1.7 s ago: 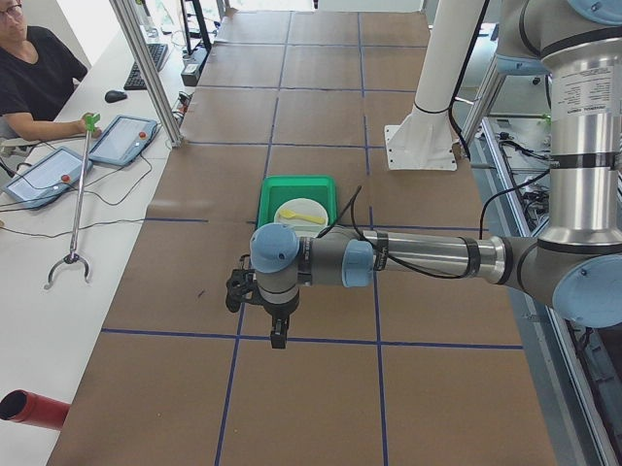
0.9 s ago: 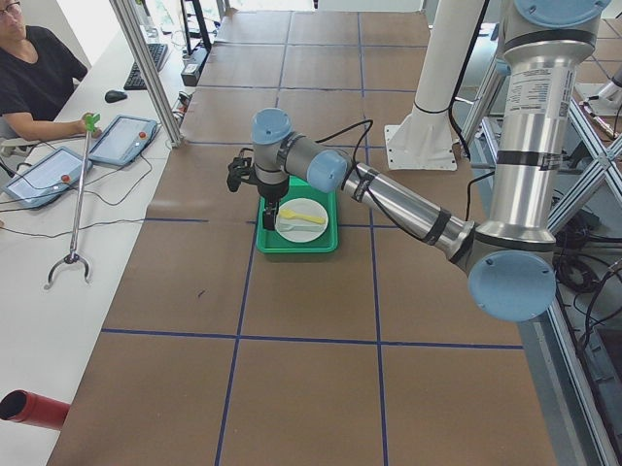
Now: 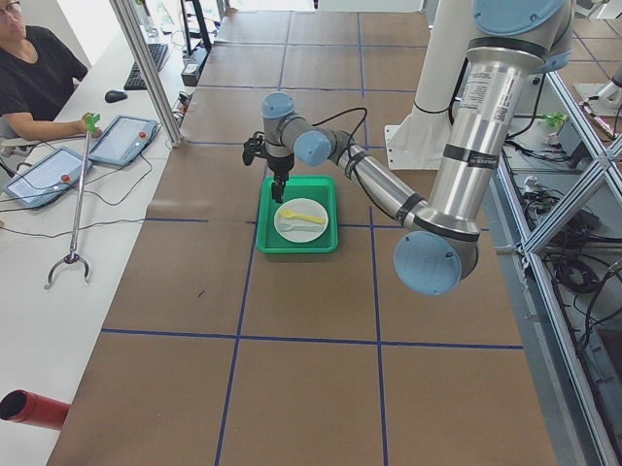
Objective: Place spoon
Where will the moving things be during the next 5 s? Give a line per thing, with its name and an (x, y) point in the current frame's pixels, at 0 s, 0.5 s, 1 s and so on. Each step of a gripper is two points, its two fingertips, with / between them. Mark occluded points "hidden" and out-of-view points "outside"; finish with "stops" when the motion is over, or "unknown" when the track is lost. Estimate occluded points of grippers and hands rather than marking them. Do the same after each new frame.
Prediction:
yellow plastic spoon: (300, 217) (300, 217) (300, 217) (300, 217) (300, 216) (300, 215) (299, 212) (294, 205) (288, 194) (287, 183) (294, 184)
robot's left gripper: (280, 202)/(286, 182) (286, 216)/(291, 197) (294, 222)/(298, 205) (299, 223)/(303, 208) (301, 223)/(305, 209) (302, 223)/(304, 213) (302, 218)/(303, 214) (300, 211)/(301, 208) (290, 200)/(290, 197) (290, 184)/(290, 181) (294, 189)/(294, 186)

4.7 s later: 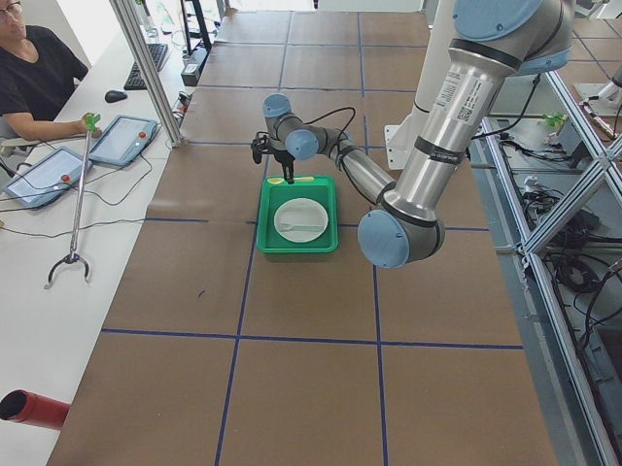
yellow plastic spoon: (289, 180) (297, 187) (299, 190) (301, 192) (301, 192) (301, 192) hidden hidden (301, 192) stops
robot's left gripper: (292, 184)/(292, 181) (299, 192)/(299, 188) (305, 194)/(305, 189) (295, 191)/(295, 180) (272, 178)/(274, 156) (244, 193)/(252, 171) (245, 271)/(260, 246) (272, 331)/(282, 298) (285, 346)/(292, 310) stops

